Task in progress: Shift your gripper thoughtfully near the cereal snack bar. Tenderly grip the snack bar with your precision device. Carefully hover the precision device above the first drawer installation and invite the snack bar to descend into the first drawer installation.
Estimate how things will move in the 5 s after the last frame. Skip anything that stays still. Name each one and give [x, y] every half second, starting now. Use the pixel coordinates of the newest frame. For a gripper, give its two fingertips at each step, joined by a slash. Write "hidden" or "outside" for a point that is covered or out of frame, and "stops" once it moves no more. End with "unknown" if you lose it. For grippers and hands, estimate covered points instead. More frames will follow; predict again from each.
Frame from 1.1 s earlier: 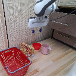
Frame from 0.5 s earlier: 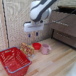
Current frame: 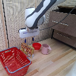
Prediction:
yellow cereal snack bar box: [27, 50] [27, 50] [27, 50] [27, 50] [28, 50] [28, 47] [29, 42] [30, 35] [33, 27] [38, 16] [43, 6]
gripper: [33, 40]/[26, 42] [31, 43]/[24, 45] [30, 46]/[24, 48] [31, 48]/[25, 50] [29, 48]/[26, 49] [28, 45]/[27, 46] [29, 39]/[28, 40] [31, 32]/[29, 33] [32, 25]/[31, 26] [36, 15]/[35, 15] [44, 3]/[42, 3]

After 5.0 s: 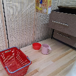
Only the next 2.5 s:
yellow cereal snack bar box: [43, 6] [52, 0] hidden hidden hidden [70, 1]
gripper: [44, 3]/[42, 3] outside outside outside outside outside

